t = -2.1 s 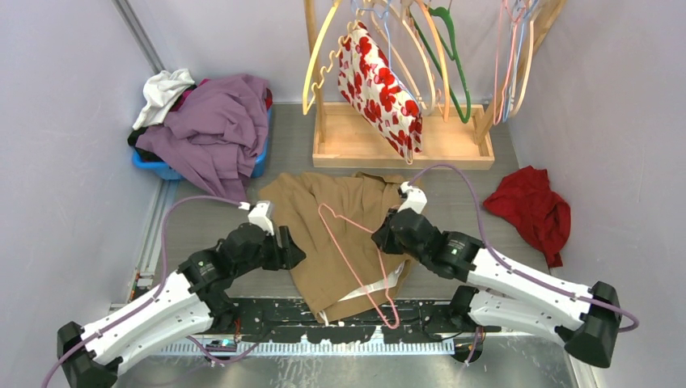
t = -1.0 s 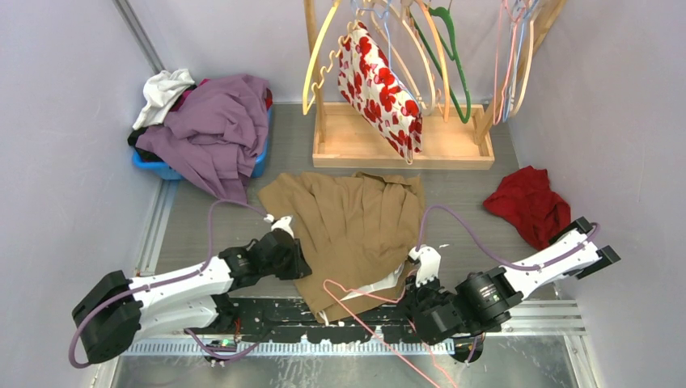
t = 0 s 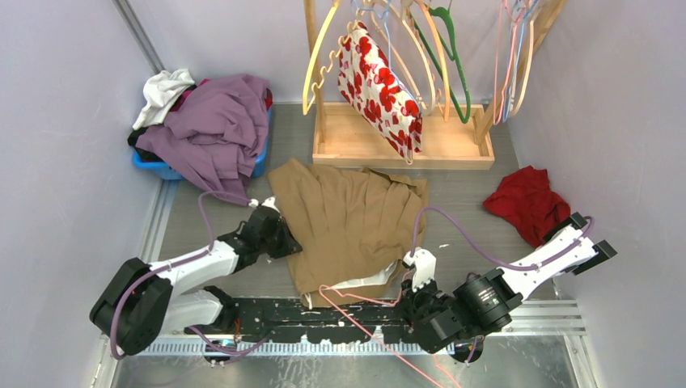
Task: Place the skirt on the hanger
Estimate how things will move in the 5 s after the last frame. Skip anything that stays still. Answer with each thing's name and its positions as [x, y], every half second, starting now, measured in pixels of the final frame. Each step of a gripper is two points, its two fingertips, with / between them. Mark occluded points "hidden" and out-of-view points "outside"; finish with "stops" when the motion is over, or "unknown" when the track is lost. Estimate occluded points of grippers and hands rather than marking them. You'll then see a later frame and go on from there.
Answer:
pink wire hanger: [388, 330] [379, 331] [369, 330] [367, 329] [364, 326] [362, 324] [360, 330] [358, 335] [355, 334] [352, 333] [347, 334]
robot's left gripper: [299, 247]/[300, 247] [291, 238]/[292, 238] [289, 236]/[290, 236] [289, 235]/[293, 234] [288, 239]/[299, 237] [285, 245]/[297, 243] [283, 248]/[294, 246] [283, 251]/[293, 249] [284, 253]/[294, 251] stops
robot's right gripper: [396, 307]/[397, 306] [387, 304]/[388, 303] [371, 306]/[373, 305] [376, 303]/[377, 302] [374, 302]/[375, 301] [368, 306]/[369, 304] [357, 321]/[358, 320] [357, 338]/[358, 336] [352, 332]/[354, 331] [346, 333]/[347, 332] [339, 334]/[341, 332]

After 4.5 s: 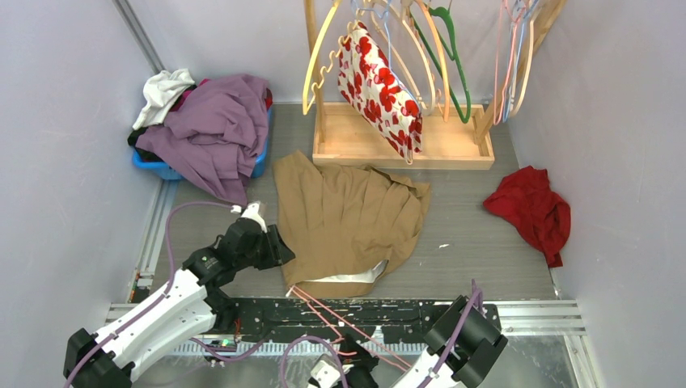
pink wire hanger: [352, 333] [346, 335] [340, 336] [334, 337] [331, 339] [335, 338] [339, 337] [340, 337] [344, 337] [353, 332] [378, 318]
robot's left gripper: [283, 256]/[293, 254] [283, 257]/[293, 254] [283, 257]/[293, 255] [282, 258]/[292, 255] [282, 258]/[292, 255] [281, 256]/[292, 253] [281, 256]/[292, 254] [280, 256]/[292, 254] [281, 256]/[292, 253] [286, 246]/[297, 245] [312, 271]/[319, 276]
robot's right gripper: [345, 333]/[346, 332] [339, 333]/[340, 332] [331, 334]/[333, 333] [328, 342]/[330, 341] [329, 352]/[331, 350] [331, 338]/[332, 336] [329, 333]/[330, 332] [325, 354]/[326, 352] [332, 352]/[333, 351] [335, 353]/[336, 351] [365, 319]/[366, 317]

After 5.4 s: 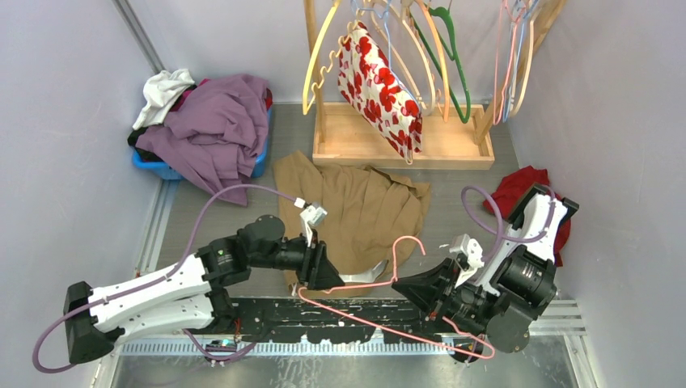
pink wire hanger: [397, 307] [396, 310] [396, 312] [377, 295] [354, 271] [339, 264] [328, 264] [321, 265] [331, 274] [340, 280] [346, 278]
robot's left gripper: [339, 274]/[344, 283] [354, 262]/[357, 279] [377, 291]/[370, 310] [371, 300]/[371, 301] [350, 286]/[350, 287] [320, 241]/[321, 242] [322, 243]/[323, 244] [323, 262]/[324, 263] [323, 280]/[323, 281] [330, 291]/[330, 292] [337, 292]/[337, 293]
robot's right gripper: [391, 284]/[392, 283] [385, 298]/[386, 296] [386, 297]/[387, 295] [389, 288]/[392, 283] [376, 282]/[397, 260] [346, 223]/[370, 212] [329, 232]/[352, 219] [348, 251]/[362, 240] [353, 269]/[365, 251] [341, 280]/[349, 257] [335, 268]/[337, 262]

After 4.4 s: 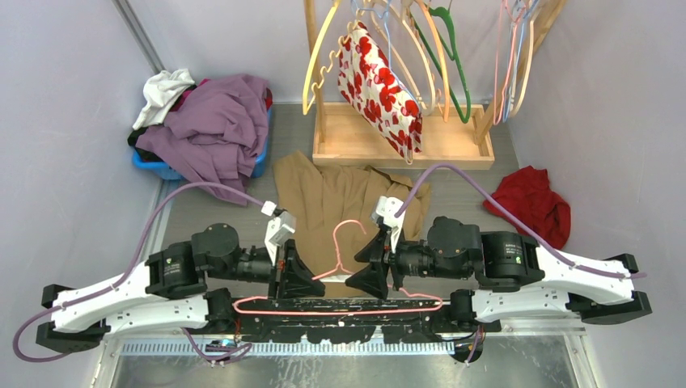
pink wire hanger: [339, 281] [345, 279] [350, 277] [351, 284] [372, 294] [383, 300] [375, 298] [371, 298] [368, 300] stops
robot's left gripper: [327, 290]/[327, 291] [335, 291]/[335, 292] [325, 267]/[328, 273] [306, 259]/[318, 267] [279, 242]/[307, 248] [290, 262]/[291, 262] [289, 269]/[289, 269] [287, 281]/[288, 281] [282, 286]/[282, 286] stops
robot's right gripper: [345, 280]/[353, 257] [336, 271]/[340, 258] [336, 258]/[337, 257] [341, 259]/[341, 258] [362, 278]/[363, 277] [369, 276]/[370, 275] [362, 277]/[363, 276] [358, 276]/[359, 275] [358, 277]/[359, 276] [354, 277]/[354, 276] [352, 278]/[353, 277]

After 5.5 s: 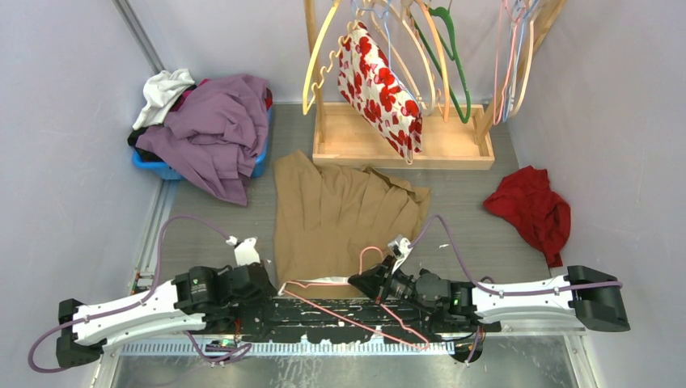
pink wire hanger: [357, 301] [355, 303] [354, 301] [348, 302] [342, 303] [337, 303] [331, 302] [330, 302] stops
brown pleated skirt: [346, 225] [346, 225] [345, 225] [342, 227] [338, 229] [336, 230] stops
robot's left gripper: [275, 291]/[275, 291] [273, 291]/[273, 291] [273, 293]/[274, 293] [274, 290]/[275, 290] [272, 288]/[272, 288] [268, 287]/[268, 287] [265, 284]/[265, 284] [249, 281]/[253, 279] [244, 275]/[252, 269] [253, 271]/[261, 267] [265, 268]/[271, 266]
robot's right gripper: [349, 279]/[350, 278] [344, 281]/[345, 280] [343, 276]/[344, 275] [338, 276]/[339, 276] [327, 280]/[328, 279] [317, 279]/[318, 278] [314, 279]/[315, 278] stops

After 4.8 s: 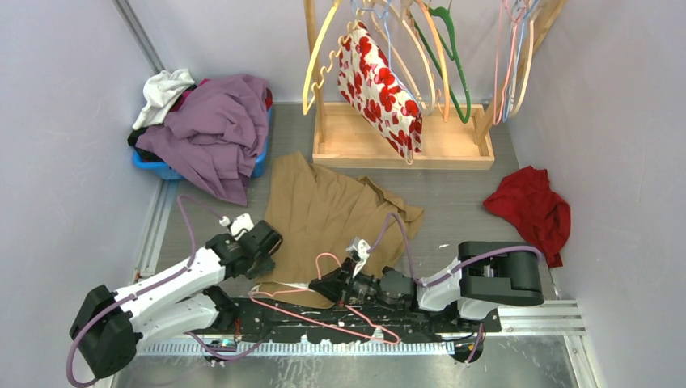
pink wire hanger: [325, 304] [325, 301] [331, 280] [335, 269] [352, 274] [357, 275] [359, 274] [359, 274] [356, 274] [352, 275] [348, 276]
brown pleated skirt: [332, 232] [332, 232] [346, 218] stops
robot's left gripper: [262, 269]/[269, 266] [267, 267]/[271, 265] [285, 244]/[287, 243] [282, 223]/[290, 219] [269, 235]/[286, 227] [275, 267]/[284, 264] [271, 267]/[278, 266] [277, 266]/[281, 265] [277, 264]/[278, 264] [275, 261]/[275, 260] [273, 258]/[273, 258]
robot's right gripper: [309, 283]/[310, 282] [310, 278]/[311, 276] [321, 256]/[322, 255] [318, 245]/[318, 244] [334, 251]/[335, 250] [343, 251]/[344, 251] [344, 250]/[345, 249] [346, 249]/[347, 248] [342, 249]/[343, 248] [343, 243]/[344, 243] [336, 249]/[337, 249]

